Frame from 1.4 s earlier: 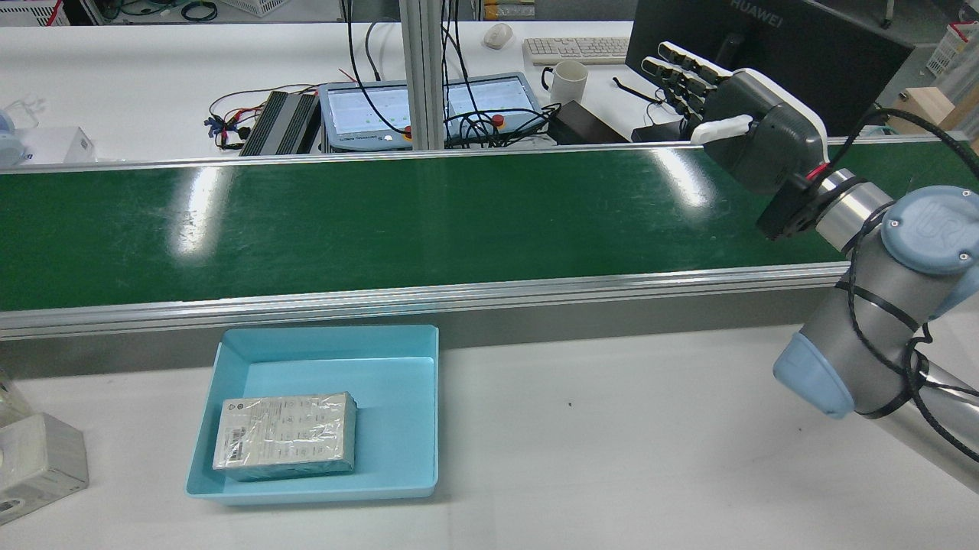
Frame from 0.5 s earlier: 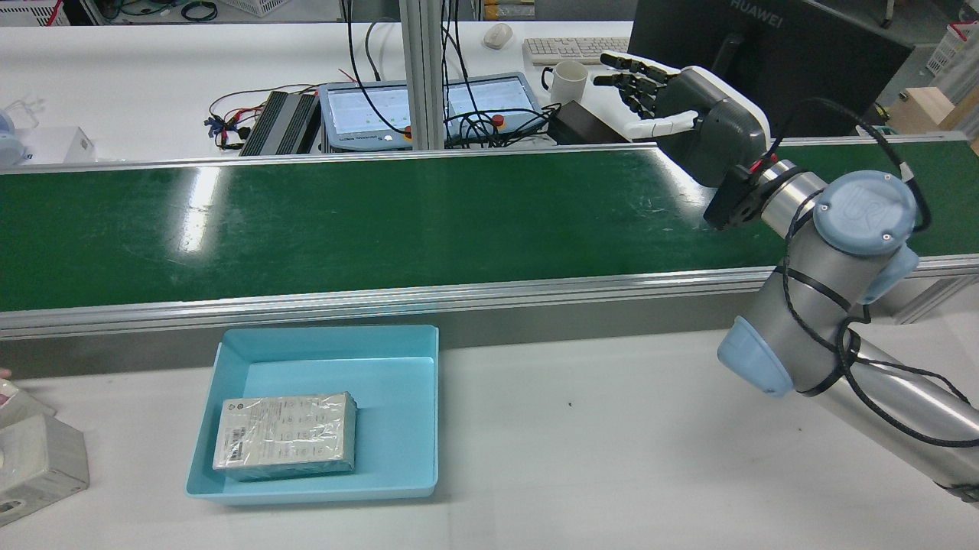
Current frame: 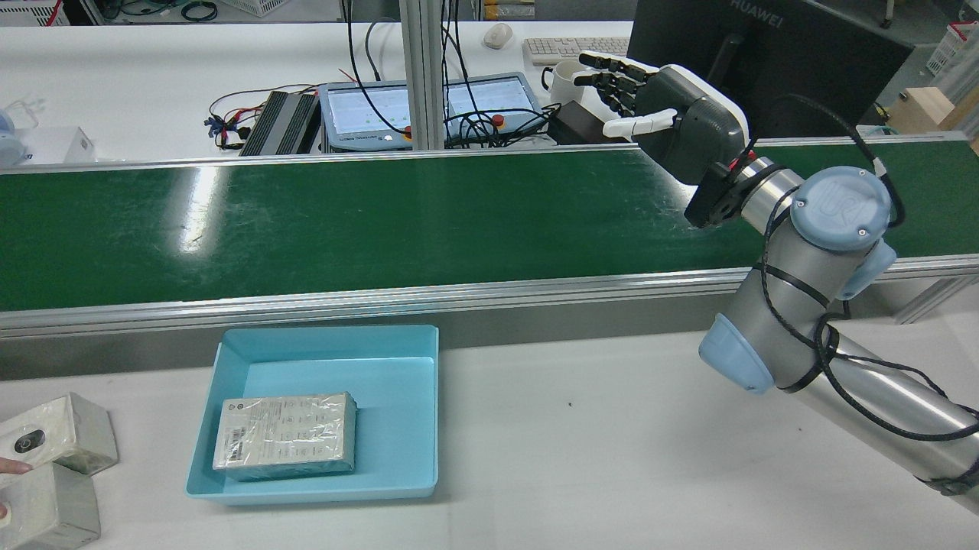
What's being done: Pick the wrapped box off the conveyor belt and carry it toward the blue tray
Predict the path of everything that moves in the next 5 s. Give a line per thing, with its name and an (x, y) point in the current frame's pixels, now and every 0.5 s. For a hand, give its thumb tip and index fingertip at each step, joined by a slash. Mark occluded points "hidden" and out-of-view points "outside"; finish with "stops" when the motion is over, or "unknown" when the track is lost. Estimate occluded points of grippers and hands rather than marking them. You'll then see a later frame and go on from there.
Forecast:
white plastic-wrapped box: (55, 438) hidden hidden (3, 217) (9, 213) (19, 202) (33, 193) (49, 189) (66, 185) (90, 183) (121, 182)
five-fingered robot hand: (606, 130)/(581, 57) (608, 130)/(581, 58) (610, 130)/(581, 59) (605, 138)/(579, 63) (598, 145)/(577, 68) (599, 146)/(577, 65) (595, 144)/(569, 66) (584, 143)/(557, 73) (574, 142)/(545, 81) (581, 147)/(545, 79) (610, 152)/(573, 82)

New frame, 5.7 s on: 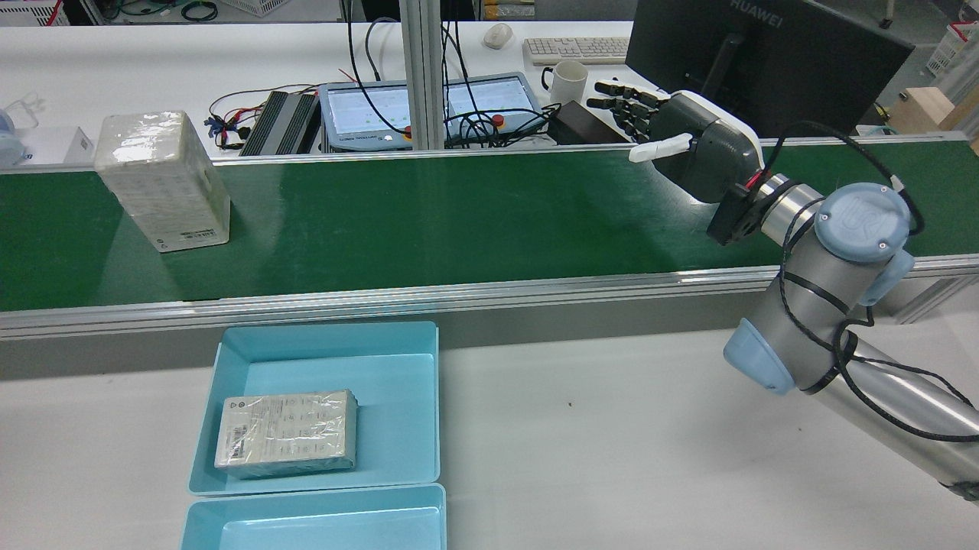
white plastic-wrapped box: (164, 180) (197, 179) (223, 179) (258, 177) (288, 175) (316, 174) (346, 174) (376, 173) (406, 171) (435, 170) (463, 169)
five-fingered robot hand: (632, 156)/(597, 86) (615, 160)/(597, 87) (626, 160)/(597, 87) (636, 155)/(595, 91) (632, 154)/(594, 93) (627, 159)/(591, 94) (621, 167)/(589, 98) stops

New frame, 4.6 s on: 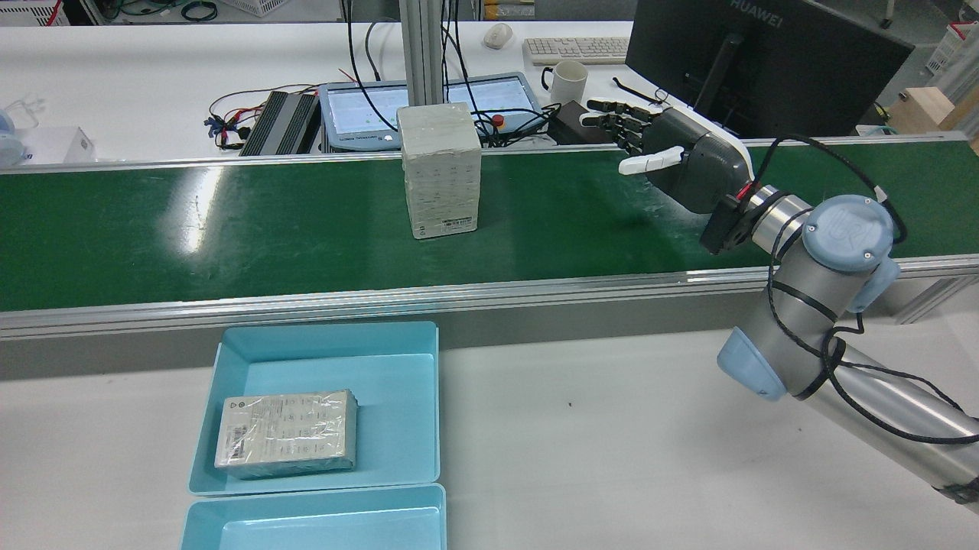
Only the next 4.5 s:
white plastic-wrapped box: (441, 170) (469, 169) (497, 168) (525, 167) (552, 166) (577, 166) (603, 168) (629, 170) (617, 166) (512, 221)
five-fingered robot hand: (621, 168)/(589, 102) (622, 169)/(590, 104) (622, 171)/(590, 105) (623, 170)/(590, 105) (623, 170)/(590, 104) (628, 161)/(597, 102) (638, 146)/(607, 98) (648, 131)/(617, 95) (624, 112)/(601, 81) (502, 172)/(499, 128)

